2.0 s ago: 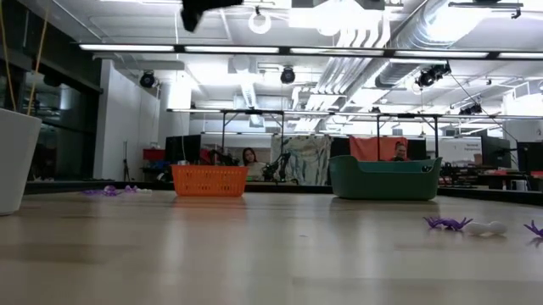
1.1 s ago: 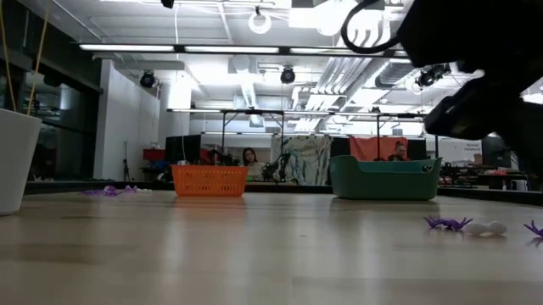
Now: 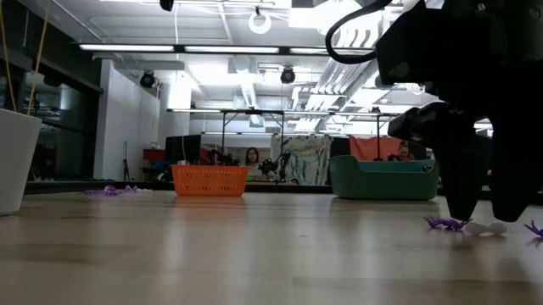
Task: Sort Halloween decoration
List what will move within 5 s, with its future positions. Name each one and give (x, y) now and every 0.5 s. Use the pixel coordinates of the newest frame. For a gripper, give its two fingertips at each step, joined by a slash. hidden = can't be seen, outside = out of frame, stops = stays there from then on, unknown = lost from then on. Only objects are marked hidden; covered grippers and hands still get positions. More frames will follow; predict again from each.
white toy bone: (485, 228) (482, 228) (479, 206) (482, 174) hidden hidden hidden hidden hidden hidden hidden
robot's right gripper: (501, 219)/(462, 218) (504, 240)/(466, 234) (479, 239)/(476, 238) (431, 94)/(431, 94) outside outside outside outside outside outside outside

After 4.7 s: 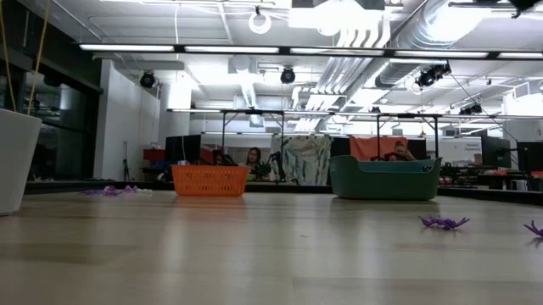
purple toy spider: (541, 230) (541, 230) (541, 230) (539, 229) (530, 229) stops
robot's right gripper: outside outside outside outside (498, 220)/(467, 213) outside outside outside outside outside outside

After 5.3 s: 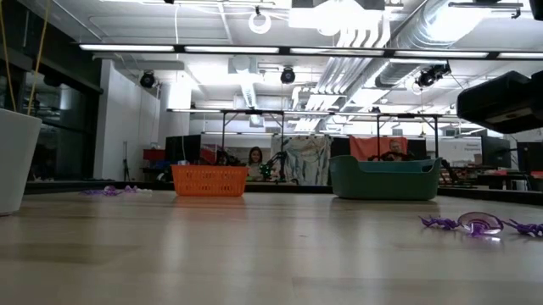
robot's right gripper: outside outside outside outside outside outside outside outside outside (493, 89)/(489, 90) (536, 61)/(532, 62)

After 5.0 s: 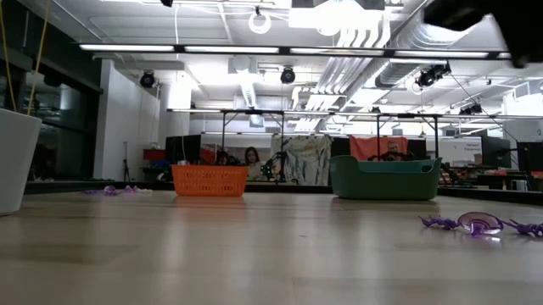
robot's right gripper: (536, 61)/(532, 62) outside outside outside outside outside outside outside outside outside outside

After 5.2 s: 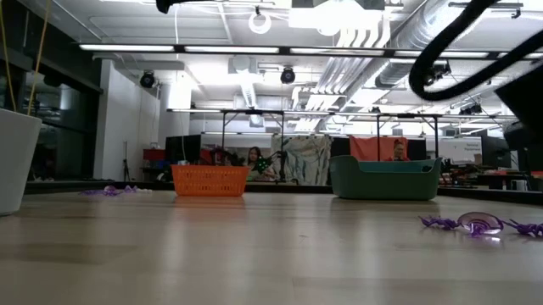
robot's right gripper: outside outside outside outside outside (498, 108)/(498, 108) outside outside outside outside outside

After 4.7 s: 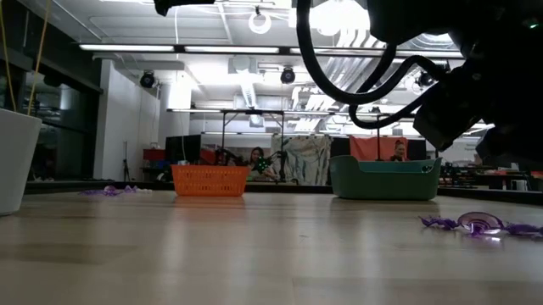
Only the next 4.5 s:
purple toy spider: (523, 229) (518, 228) (518, 228) (518, 228) (516, 228) (515, 226) (514, 226) (510, 227) (506, 228) (505, 228)
white toy bone: hidden hidden hidden hidden hidden (533, 225) (533, 225) (531, 224) (504, 209) hidden
robot's right gripper: outside outside (523, 158)/(515, 165) (518, 217)/(531, 213) (499, 216)/(516, 212) (508, 227)/(526, 220) (518, 236)/outside (519, 233)/(522, 232) (502, 225)/(503, 225) (442, 169)/(442, 169)

